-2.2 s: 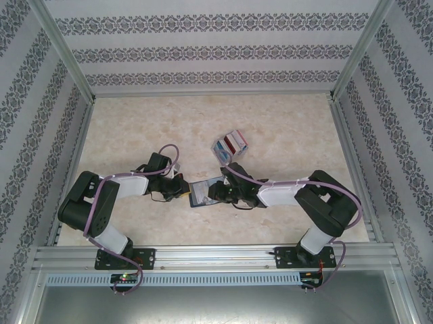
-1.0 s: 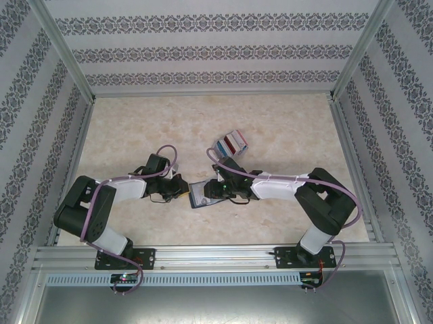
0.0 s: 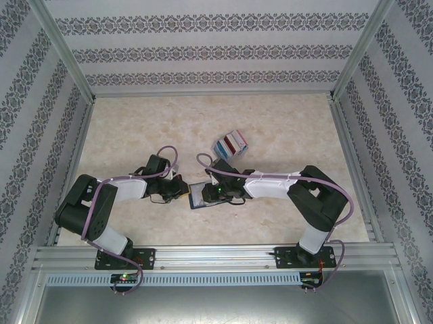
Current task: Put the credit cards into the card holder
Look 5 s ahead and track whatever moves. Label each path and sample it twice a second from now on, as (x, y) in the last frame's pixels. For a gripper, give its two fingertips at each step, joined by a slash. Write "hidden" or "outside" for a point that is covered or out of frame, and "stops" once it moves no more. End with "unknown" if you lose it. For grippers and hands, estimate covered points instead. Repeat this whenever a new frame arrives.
robot's left gripper: (189, 192)/(189, 192) (190, 190)/(190, 190) (190, 190)/(190, 190) (190, 190)/(190, 190) (189, 191)/(190, 191) (190, 191)/(190, 191) (190, 191)/(190, 191) (190, 191)/(190, 191) (189, 191)/(190, 191) (188, 190)/(195, 186) (187, 190)/(195, 185)
robot's right gripper: (205, 197)/(208, 196) (211, 190)/(221, 188) (216, 196)/(226, 194) (214, 196)/(222, 194) (214, 194)/(223, 192) (216, 196)/(226, 194) (211, 197)/(219, 196) (206, 197)/(212, 196) (200, 198)/(206, 197) (205, 196)/(213, 195) (222, 190)/(232, 190)

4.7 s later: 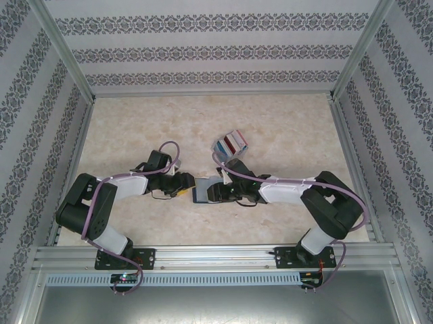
robot's left gripper: (187, 190)/(195, 185) (185, 189)/(194, 184) (170, 157)/(183, 155) (158, 177)/(171, 177) (161, 168)/(174, 168) (163, 168)/(176, 168) (164, 169)/(177, 169) (168, 170)/(181, 171) (170, 170)/(182, 171) stops
robot's right gripper: (209, 195)/(217, 195) (226, 184)/(236, 184) (239, 139)/(250, 138) (237, 138)/(249, 138) (231, 143)/(239, 143) (227, 144)/(235, 145) (227, 145)/(232, 145) (228, 144)/(231, 145) (229, 145)/(231, 145) (230, 146)/(232, 146) (232, 144)/(233, 144)

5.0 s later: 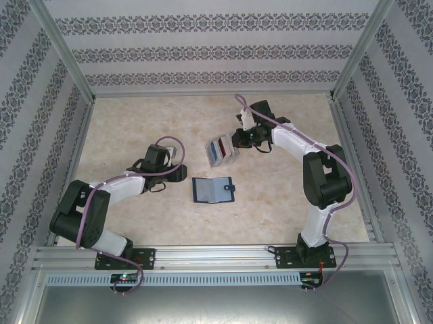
white patterned credit card: (231, 143) (233, 141) (237, 140) (235, 153) (223, 188) (220, 192) (218, 192) (216, 190) (213, 188) (207, 188) (205, 188)
robot's left gripper: (172, 171)/(184, 171) (172, 171)/(184, 171) (172, 170)/(184, 171) (172, 166)/(183, 167) (178, 179)/(187, 178) (187, 192)/(192, 191) (189, 191)/(190, 191) stops
robot's right gripper: (233, 144)/(233, 144) (239, 145)/(240, 145) (241, 142)/(242, 142) (249, 146)/(249, 146) (230, 187)/(230, 187) (228, 191)/(228, 191) (225, 190)/(225, 190) (226, 189)/(226, 189) (221, 188)/(221, 188) (213, 192)/(213, 192) (210, 193)/(210, 193)

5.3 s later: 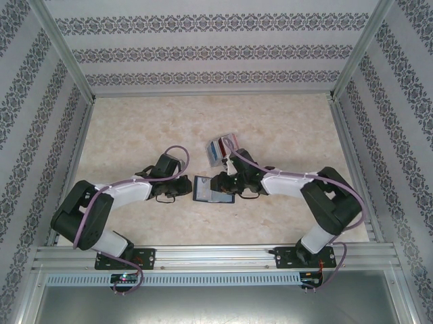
robot's left gripper: (190, 189)/(191, 189) (190, 190)/(192, 190) (191, 190)/(193, 189) (193, 190)/(194, 190) (191, 188)/(194, 188) (180, 184)/(187, 182) (174, 172)/(184, 169) (168, 174)/(181, 171) (164, 182)/(177, 179) (165, 182)/(179, 179) (168, 183)/(181, 180)
robot's right gripper: (210, 188)/(216, 189) (221, 194)/(229, 196) (216, 192)/(224, 194) (211, 190)/(217, 191) (202, 189)/(208, 191) (193, 189)/(201, 190) (219, 153)/(229, 153) (256, 132)/(267, 135) (254, 129)/(267, 132) (232, 141)/(242, 144) (226, 143)/(234, 146)

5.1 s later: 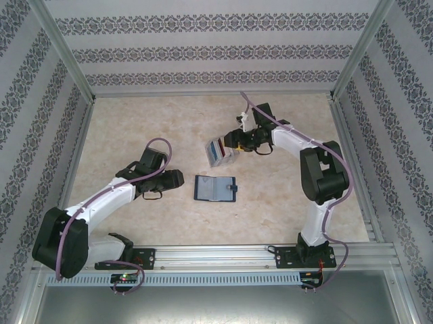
clear plastic card rack: (223, 150) (219, 151) (214, 152) stops
white patterned credit card: (227, 145) (223, 146) (223, 145) (224, 155) (224, 174) (223, 187) (221, 190) (216, 188) (213, 187) stops
robot's left gripper: (168, 183)/(181, 180) (170, 184)/(182, 180) (171, 184)/(183, 181) (175, 184)/(186, 181) (187, 188)/(194, 186) (195, 192)/(199, 191) stops
robot's right gripper: (224, 145)/(232, 147) (223, 146)/(229, 148) (224, 147)/(225, 147) (230, 145)/(230, 145) (240, 170)/(240, 170) (227, 189)/(228, 189) (226, 191)/(226, 191) (223, 186)/(223, 186) (216, 190)/(216, 190) (223, 193)/(223, 193) (217, 191)/(217, 191)

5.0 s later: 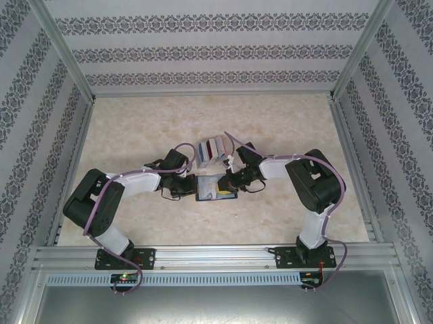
robot's left gripper: (196, 192)/(196, 192) (195, 190)/(195, 190) (195, 191)/(195, 191) (194, 190)/(196, 190) (191, 186)/(198, 185) (191, 189)/(199, 187) (191, 189)/(199, 187) (184, 182)/(193, 180) (175, 163)/(185, 159) (207, 143)/(220, 141) (210, 150)/(224, 148)
robot's right gripper: (217, 191)/(217, 191) (218, 192)/(218, 192) (212, 191)/(212, 191) (212, 188)/(216, 188) (222, 177)/(230, 176) (220, 192)/(229, 193) (216, 192)/(225, 193) (206, 185)/(213, 187) (201, 182)/(208, 184) (242, 151)/(260, 156) (254, 153)/(274, 158)

